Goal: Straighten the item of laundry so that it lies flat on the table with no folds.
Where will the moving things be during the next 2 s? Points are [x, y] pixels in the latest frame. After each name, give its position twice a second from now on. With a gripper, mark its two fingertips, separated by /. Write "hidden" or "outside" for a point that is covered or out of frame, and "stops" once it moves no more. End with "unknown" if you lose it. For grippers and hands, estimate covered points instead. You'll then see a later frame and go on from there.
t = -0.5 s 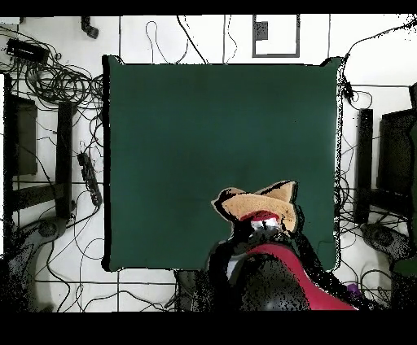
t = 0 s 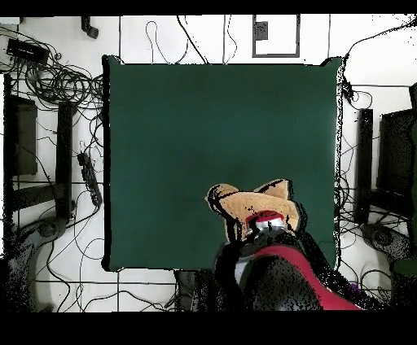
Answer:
tan cloth: [254, 210] [276, 210] [279, 210] [274, 207] [286, 209]
gripper: [272, 220]/[272, 220] [290, 223]/[290, 223] [294, 222]/[294, 222] [292, 218]/[292, 218] [300, 222]/[300, 222]

